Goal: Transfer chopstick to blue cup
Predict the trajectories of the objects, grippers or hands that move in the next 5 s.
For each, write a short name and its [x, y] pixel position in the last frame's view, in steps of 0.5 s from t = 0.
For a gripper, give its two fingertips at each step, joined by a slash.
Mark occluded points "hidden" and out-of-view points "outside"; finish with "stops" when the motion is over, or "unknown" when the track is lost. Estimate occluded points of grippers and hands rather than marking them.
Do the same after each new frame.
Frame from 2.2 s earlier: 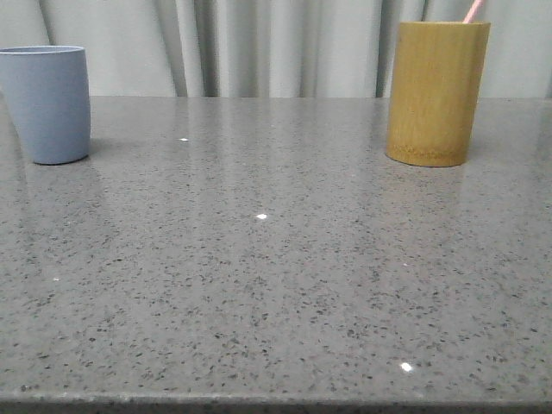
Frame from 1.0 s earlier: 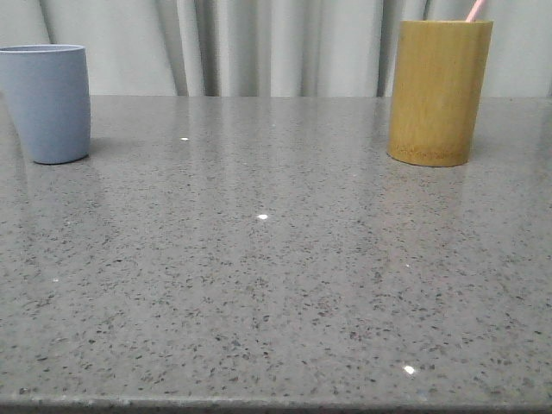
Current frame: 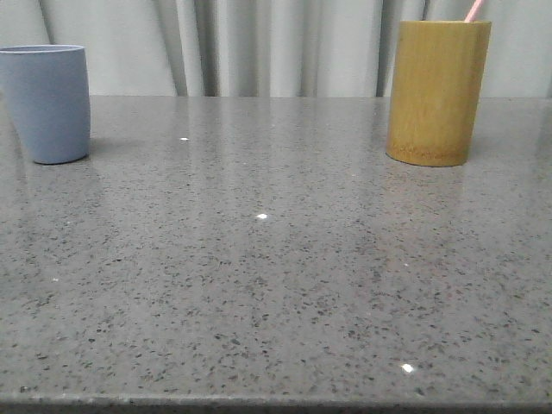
blue cup: [48, 103] [48, 103] [48, 103] [48, 103] [61, 95] [94, 73] [127, 52] [192, 74] [217, 106] [216, 110] [220, 112]
black gripper: outside outside outside outside [14, 30]/[53, 28] [48, 30]/[75, 28] [83, 29]/[97, 27] [150, 59]/[160, 57] [177, 87]/[188, 86] [177, 91]/[187, 89] [164, 93]/[211, 91]

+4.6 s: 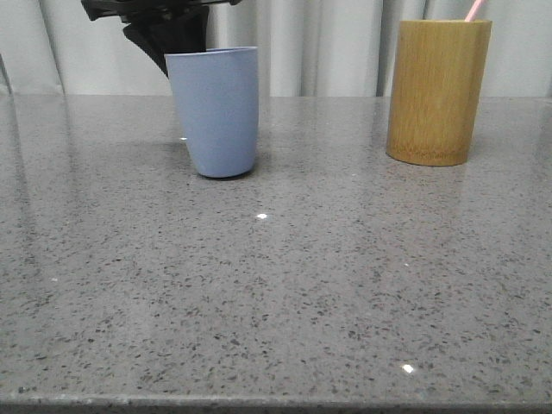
black gripper: [177, 91]/[187, 90] [161, 94]/[216, 91] [135, 16]/[197, 14] outside outside outside outside outside outside outside outside

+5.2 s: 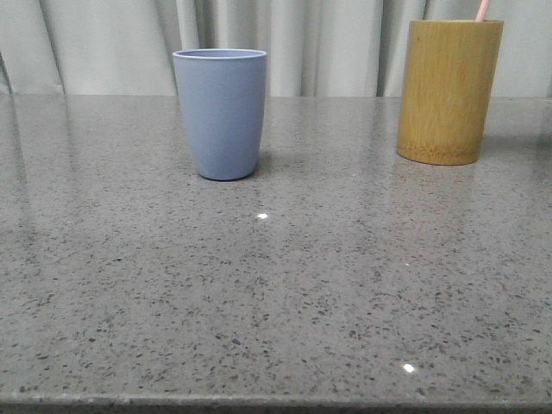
pink chopstick: [475, 31] [466, 5] hidden [231, 22] [222, 43] [223, 50] stops

